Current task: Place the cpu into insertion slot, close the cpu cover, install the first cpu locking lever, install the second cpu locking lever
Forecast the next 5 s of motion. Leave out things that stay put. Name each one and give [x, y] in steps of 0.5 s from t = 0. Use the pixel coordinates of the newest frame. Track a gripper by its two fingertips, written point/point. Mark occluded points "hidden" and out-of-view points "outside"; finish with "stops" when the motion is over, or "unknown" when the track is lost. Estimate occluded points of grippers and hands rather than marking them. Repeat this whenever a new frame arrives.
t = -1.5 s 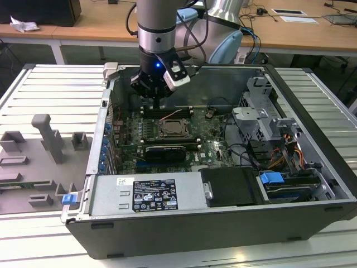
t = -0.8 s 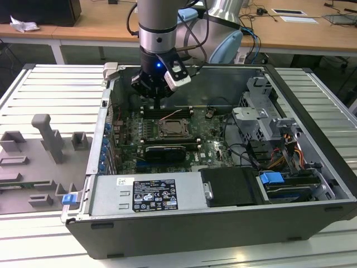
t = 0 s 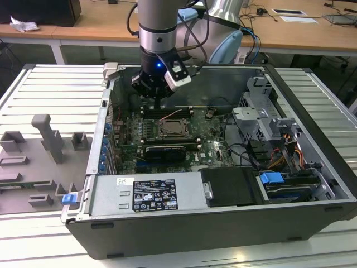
gripper: [157, 110]/[157, 110] [157, 110]/[157, 110] [159, 110]/[159, 110] [160, 110]/[159, 110] [161, 110]/[160, 110] [161, 110]/[161, 110] [162, 110]/[162, 110] [163, 110]/[163, 110] [165, 110]/[165, 110] stops

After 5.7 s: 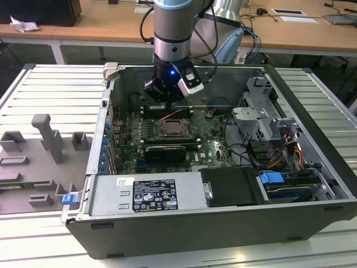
gripper: [167, 113]/[167, 113] [171, 114]/[170, 114] [171, 114]/[171, 114] [173, 114]/[172, 114] [173, 114]/[173, 114] [175, 115]/[175, 115] [176, 116]/[176, 116] [177, 117]/[177, 117] stops

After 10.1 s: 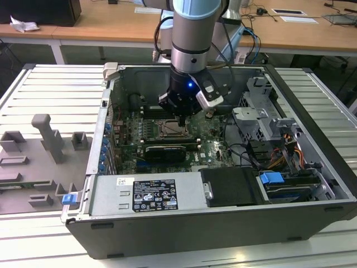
gripper: [181, 127]/[181, 127] [182, 132]/[182, 132] [174, 135]/[173, 135] [170, 137]/[170, 137] [166, 139]/[165, 139] [164, 139]/[163, 139] [162, 138]/[162, 138] [162, 139]/[162, 139] [161, 138]/[161, 138] stops

